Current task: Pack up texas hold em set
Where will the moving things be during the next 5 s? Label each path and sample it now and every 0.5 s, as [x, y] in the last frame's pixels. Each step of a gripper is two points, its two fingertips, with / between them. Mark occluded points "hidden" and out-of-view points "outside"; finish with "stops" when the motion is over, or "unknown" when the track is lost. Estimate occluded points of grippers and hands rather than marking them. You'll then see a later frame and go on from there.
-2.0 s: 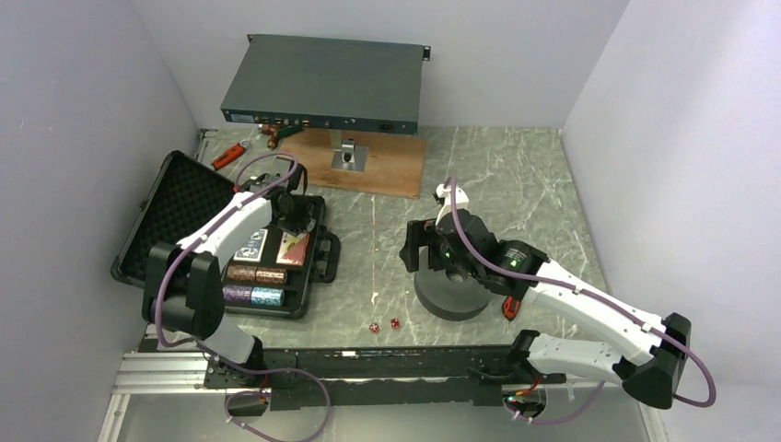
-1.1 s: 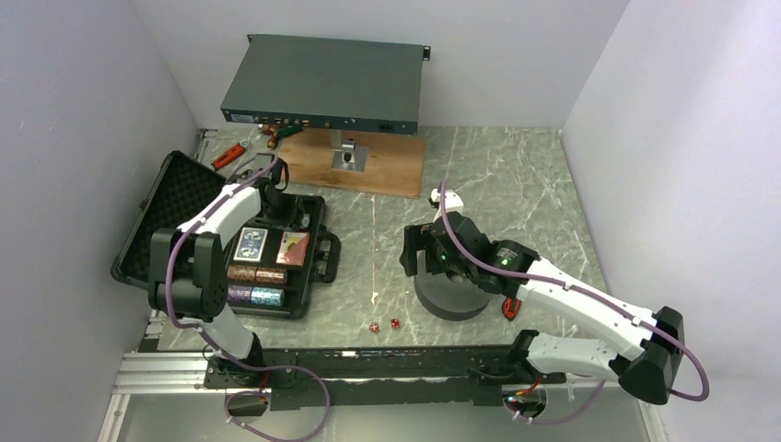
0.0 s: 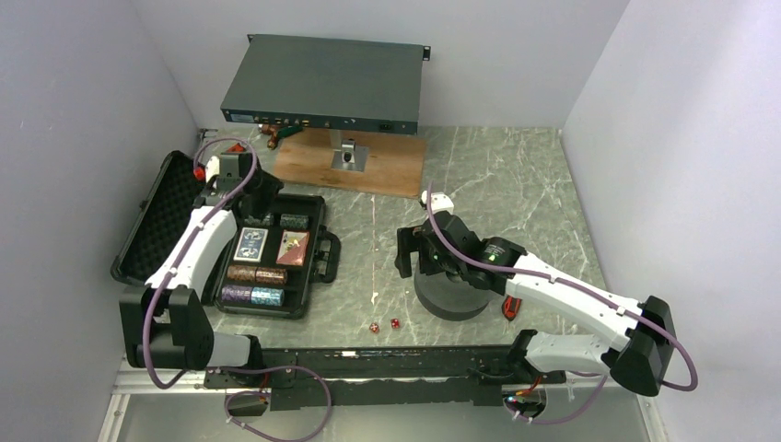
robot's left gripper: [269, 207]/[281, 187] [306, 200]/[306, 200] [310, 208]/[310, 208] [309, 214]/[309, 214] [310, 217]/[310, 217] [305, 221]/[305, 221] [297, 220]/[297, 220] [291, 215]/[301, 215] [253, 198]/[292, 195] [227, 207]/[269, 204] [216, 208]/[259, 204]
robot's right gripper: [397, 262]/[431, 254] [397, 262]/[431, 255] [395, 262]/[429, 255] [394, 263]/[427, 255] [392, 265]/[426, 257] [392, 265]/[425, 257] [392, 266]/[426, 258] [393, 267]/[426, 259] [393, 267]/[426, 259] [394, 272]/[428, 264] [390, 291]/[419, 281]

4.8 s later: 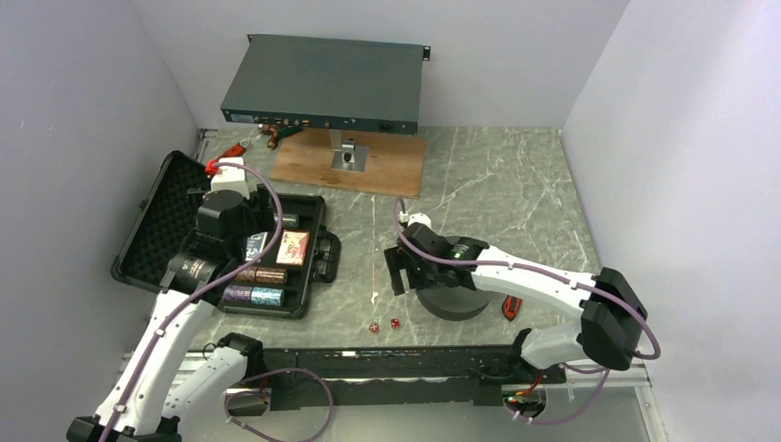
dark grey round spool: [453, 281] [437, 281] stops
robot's left gripper: [218, 209]/[261, 205] [215, 209]/[258, 205] [214, 208]/[258, 205] [214, 208]/[257, 205] [212, 209]/[256, 205] [212, 209]/[255, 205] [211, 209]/[255, 205] [209, 209]/[253, 205] [205, 210]/[249, 205] [194, 212]/[241, 205] [175, 221]/[222, 208]
robot's right gripper: [394, 286]/[425, 277] [379, 299]/[404, 288] [380, 307]/[405, 295] [381, 325]/[400, 316] [385, 329]/[403, 321] [388, 323]/[400, 318] [393, 322]/[399, 319] [387, 308]/[393, 306] [367, 283]/[373, 280] [321, 250]/[327, 246] [293, 254]/[298, 250]

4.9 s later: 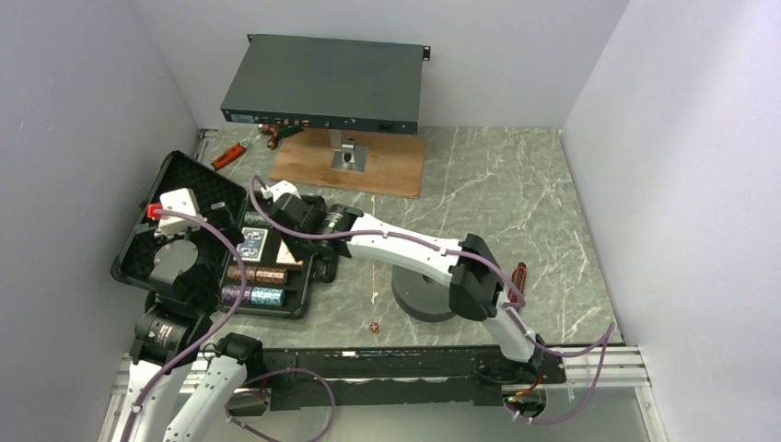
robot's right gripper: [294, 252]/[300, 248] [291, 267]/[296, 263] [292, 271]/[297, 267] [287, 275]/[300, 266] [283, 278]/[300, 266] [277, 269]/[302, 250] [294, 258]/[325, 233] [349, 287]/[380, 263] [377, 315]/[408, 293] [374, 324]/[400, 296] [376, 329]/[393, 309]

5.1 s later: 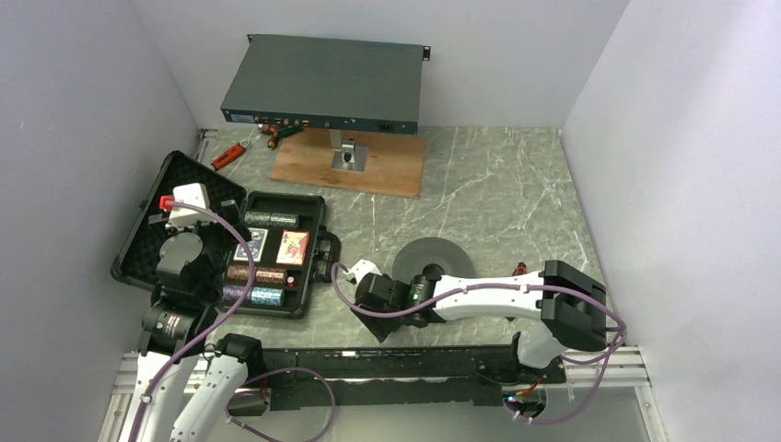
robot's left gripper: [190, 215]/[234, 206] [191, 215]/[235, 206] [191, 215]/[235, 206] [191, 215]/[235, 206] [191, 215]/[235, 206] [191, 215]/[236, 206] [191, 215]/[236, 206] [189, 215]/[234, 206] [184, 217]/[230, 207] [150, 236]/[193, 212] [144, 241]/[184, 213]
robot's right gripper: [374, 330]/[391, 312] [372, 334]/[384, 318] [371, 333]/[378, 323] [372, 332]/[377, 326] [369, 330]/[373, 324] [366, 327]/[370, 321] [345, 314]/[349, 308] [318, 303]/[322, 298] [293, 299]/[297, 293] stops

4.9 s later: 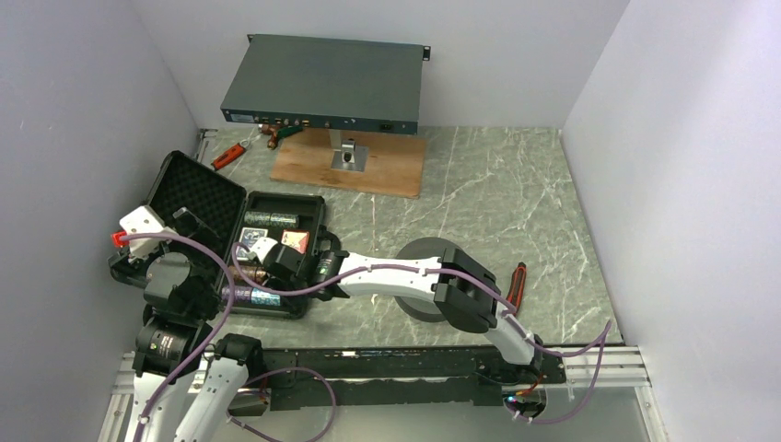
black poker case: [227, 238] [227, 238] [227, 238] [227, 238] [227, 238] [227, 238] [227, 238] [236, 240] [270, 245] [293, 249] [297, 249]
green poker chip stack: [284, 220] [284, 220] [284, 220] [284, 220] [284, 220] [284, 220] [284, 220] [295, 225] [331, 234] [354, 239] [357, 240]
red die: hidden hidden hidden [292, 281] [292, 281] [292, 281] [292, 281] [295, 288] [325, 296] [347, 303] [349, 304]
red die: hidden hidden [290, 302] [290, 302] [290, 302] [290, 302] [290, 302] [292, 308] [319, 318] [342, 325] [344, 326]
dark grey round spool: [433, 280] [433, 280] [433, 280] [433, 280] [433, 280] [433, 280] [433, 280] [433, 280] [443, 282] [467, 285] [473, 286]
robot's left gripper: [144, 241]/[184, 213] [144, 240]/[185, 212] [145, 238]/[186, 212] [148, 236]/[190, 211] [153, 233]/[196, 210] [156, 231]/[198, 209] [159, 228]/[202, 208] [165, 225]/[208, 207] [170, 223]/[213, 206] [176, 215]/[219, 202] [163, 214]/[194, 196]
robot's right gripper: [287, 300]/[291, 294] [289, 301]/[294, 295] [287, 300]/[301, 284] [313, 252]/[336, 242] [320, 248]/[346, 239] [330, 241]/[351, 235] [331, 244]/[345, 239] [340, 254]/[353, 251] [374, 267]/[386, 265] [397, 274]/[410, 272] [398, 276]/[416, 272]

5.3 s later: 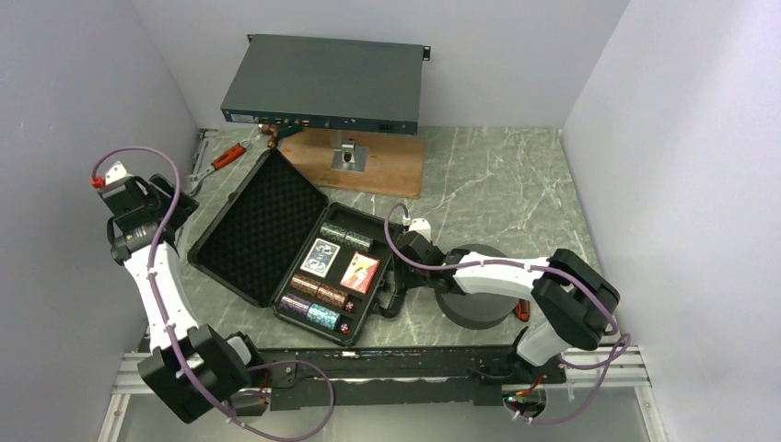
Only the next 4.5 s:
black poker case: [298, 249] [298, 249] [298, 249] [299, 249] [300, 248] [301, 248] [304, 246] [307, 244] [313, 246] [324, 252]
robot's left gripper: [173, 219]/[192, 199] [198, 216]/[201, 212] [214, 215]/[214, 215] [219, 207]/[219, 207] [223, 205]/[223, 205] [241, 199]/[241, 199] [249, 191]/[249, 191] [274, 194]/[274, 194] [293, 201]/[293, 201] [309, 208]/[309, 208]

